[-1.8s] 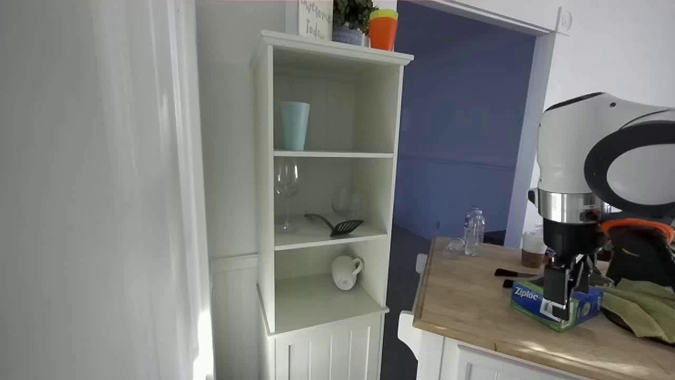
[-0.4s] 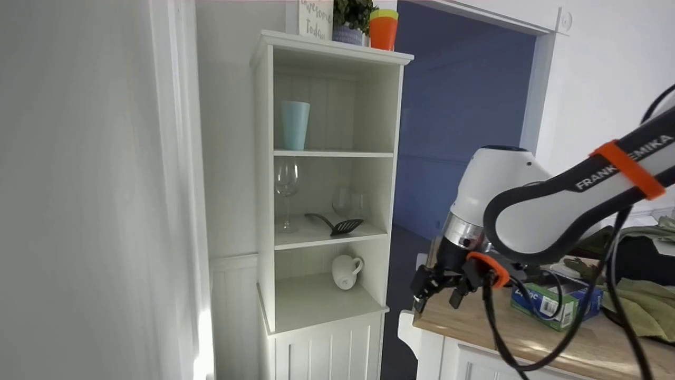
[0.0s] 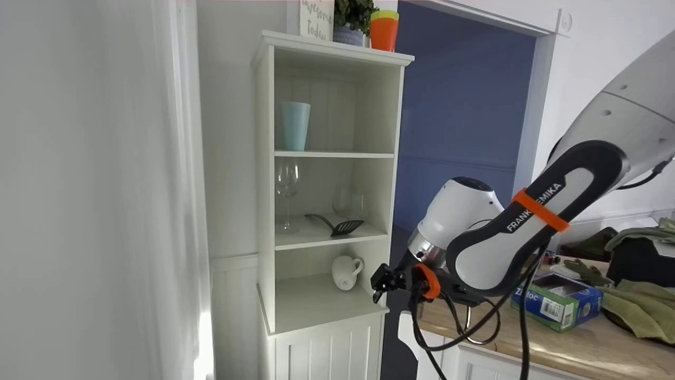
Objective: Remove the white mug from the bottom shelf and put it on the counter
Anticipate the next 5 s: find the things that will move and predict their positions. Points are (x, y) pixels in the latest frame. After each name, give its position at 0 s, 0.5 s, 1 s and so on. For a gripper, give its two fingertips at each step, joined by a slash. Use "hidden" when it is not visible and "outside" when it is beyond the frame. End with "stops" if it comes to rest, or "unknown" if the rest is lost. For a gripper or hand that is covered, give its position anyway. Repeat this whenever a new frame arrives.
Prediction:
gripper: (408, 307)/(375, 299) (409, 270)/(380, 259) (385, 312)/(353, 301) (373, 325)/(342, 313) (375, 322)/(345, 310) (365, 304)/(340, 289) (368, 295)/(345, 280) (361, 282)/(339, 267) (362, 280)/(340, 267) (362, 280)/(341, 266) (365, 284)/(345, 270)

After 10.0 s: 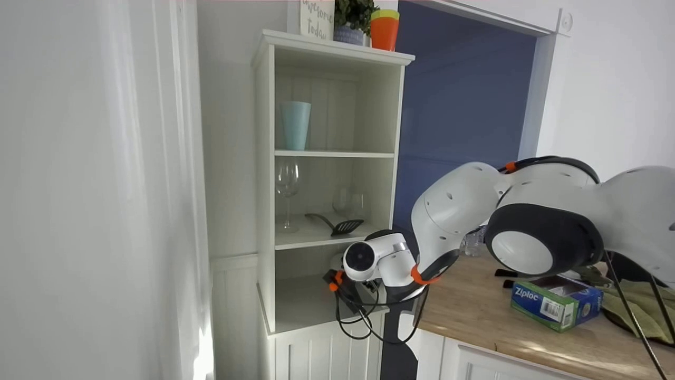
gripper: (366, 284)/(349, 266) (366, 284)/(349, 266) (365, 283)/(348, 266) (365, 283)/(348, 266) (361, 284)/(344, 267) (364, 282)/(347, 265) (364, 278)/(346, 262) (363, 275)/(350, 263) (358, 270)/(354, 266) (352, 273)/(350, 272) (347, 273)/(345, 271)

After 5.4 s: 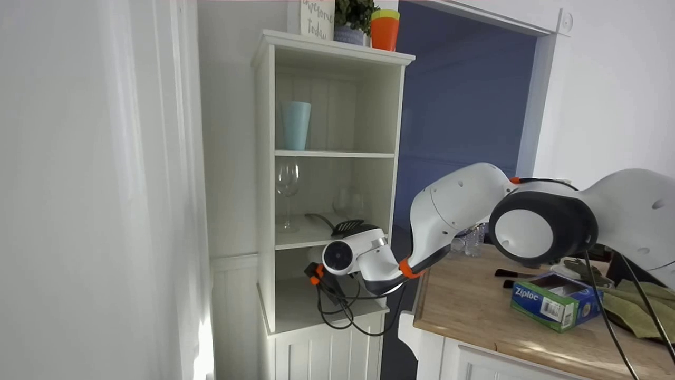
white mug: (324, 265) (324, 269) (324, 273) (321, 276) (318, 280) (312, 279) (314, 289) (321, 293) (335, 295) (356, 290) (380, 277)
gripper: (341, 264)/(339, 262) (342, 272)/(340, 270) (344, 275)/(342, 274) (340, 277)/(337, 275) (336, 281)/(334, 279) (329, 280)/(327, 279) (331, 288)/(329, 286) (341, 297)/(338, 295) (356, 294)/(353, 292) (371, 296)/(369, 293) (397, 279)/(395, 277)

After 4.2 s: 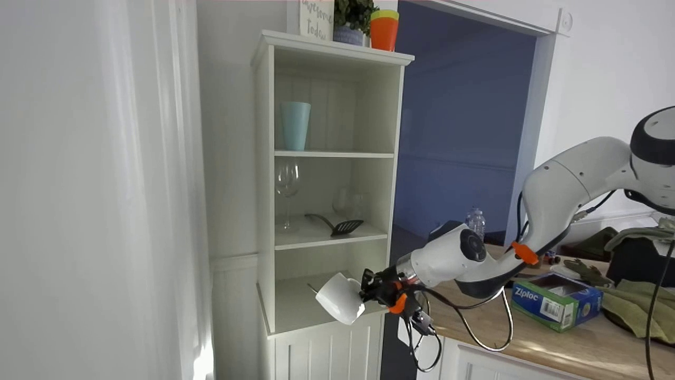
white mug: (342, 298) (365, 285) (389, 272) (411, 260) (429, 248) (450, 248) (468, 241) stops
gripper: (362, 299)/(359, 297) (381, 290)/(378, 287) (409, 274)/(406, 271) (434, 264)/(431, 261) (450, 255)/(448, 252) (477, 255)/(474, 252) (499, 250)/(496, 247) (499, 250)/(496, 247) (499, 250)/(496, 247) (499, 250)/(496, 247) (500, 255)/(497, 252)

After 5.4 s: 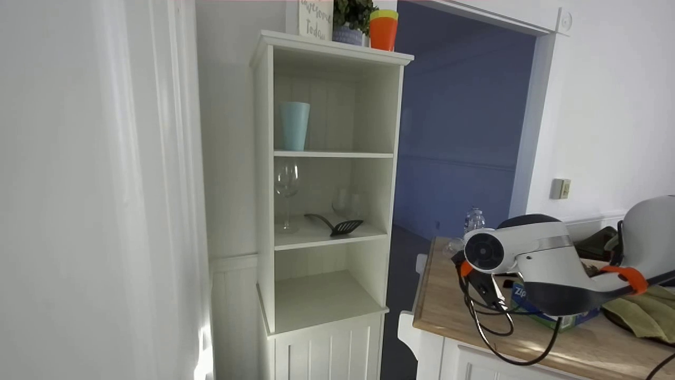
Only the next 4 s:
gripper: (511, 257)/(508, 254) (516, 270)/(513, 267) (520, 283)/(517, 280) (525, 290)/(521, 288) (526, 291)/(523, 288) (534, 290)/(516, 275) (534, 284)/(505, 263) (550, 256)/(514, 242) (562, 230)/(519, 227)

